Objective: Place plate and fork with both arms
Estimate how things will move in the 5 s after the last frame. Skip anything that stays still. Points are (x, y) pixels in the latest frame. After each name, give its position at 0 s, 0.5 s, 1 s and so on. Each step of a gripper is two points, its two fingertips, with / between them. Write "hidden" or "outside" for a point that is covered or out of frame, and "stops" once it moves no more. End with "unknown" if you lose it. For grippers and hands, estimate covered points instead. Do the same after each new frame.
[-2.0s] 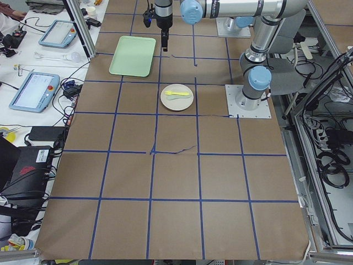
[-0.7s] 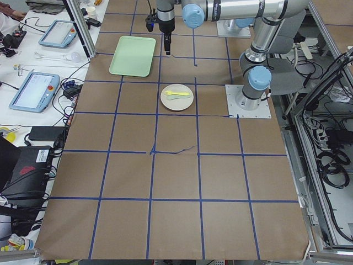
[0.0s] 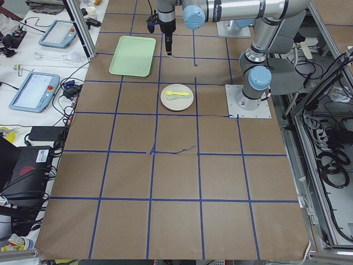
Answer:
white round plate: (177, 97) (177, 97) (177, 97) (177, 97) (177, 97) (177, 97) (177, 97) (176, 96) (172, 94) (169, 91) (163, 85)
robot's left gripper: (170, 56)/(170, 44) (169, 58)/(169, 47) (169, 79)/(168, 66) (175, 102)/(173, 88) (177, 114)/(176, 100) (178, 115)/(177, 103) (180, 114)/(178, 104) (180, 110)/(179, 105) (178, 108)/(178, 107) (169, 103)/(169, 102) (160, 95)/(160, 94)

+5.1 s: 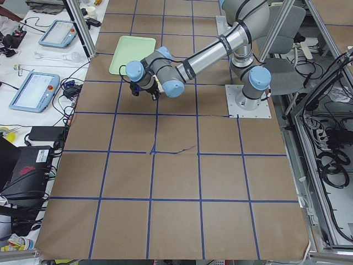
white round plate: (161, 83) hidden hidden hidden hidden hidden hidden (137, 52) stops
robot's left gripper: (155, 89)/(155, 89) (137, 72)/(137, 71) (129, 64)/(129, 64) (129, 64)/(129, 63) (132, 63)/(132, 62) (134, 63)/(134, 62) (133, 64)/(134, 60) (132, 63)/(134, 51) (135, 61)/(136, 48) (146, 56)/(147, 43) (155, 50)/(156, 38)

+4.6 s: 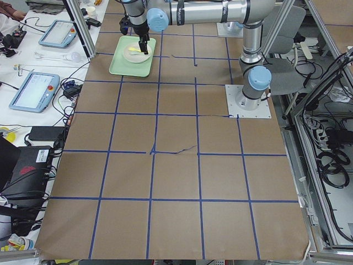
robot's left gripper: (148, 54)/(149, 42) (156, 51)/(156, 39) (160, 53)/(161, 42) (162, 52)/(163, 41) (164, 54)/(165, 43) (163, 56)/(164, 45) (163, 57)/(164, 45) (165, 58)/(165, 46) (166, 58)/(167, 47) stops
robot's right gripper: outside outside outside outside (143, 9)/(144, 1) (137, 33)/(138, 25) (137, 47)/(139, 41) (139, 49)/(141, 44) (140, 52)/(142, 47) stops

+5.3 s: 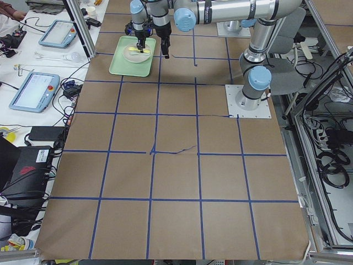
yellow plastic fork: (138, 50) (138, 50) (138, 50) (138, 49) (138, 46) (138, 41) (139, 39) (142, 41) stops
robot's right gripper: (142, 53)/(144, 48) (142, 53)/(143, 49) (142, 53)/(143, 50) (143, 52)/(143, 50) (141, 48)/(142, 46) (139, 38)/(139, 36) (143, 42)/(144, 40) (145, 43)/(146, 40) (147, 27)/(150, 19) (158, 3)/outside outside

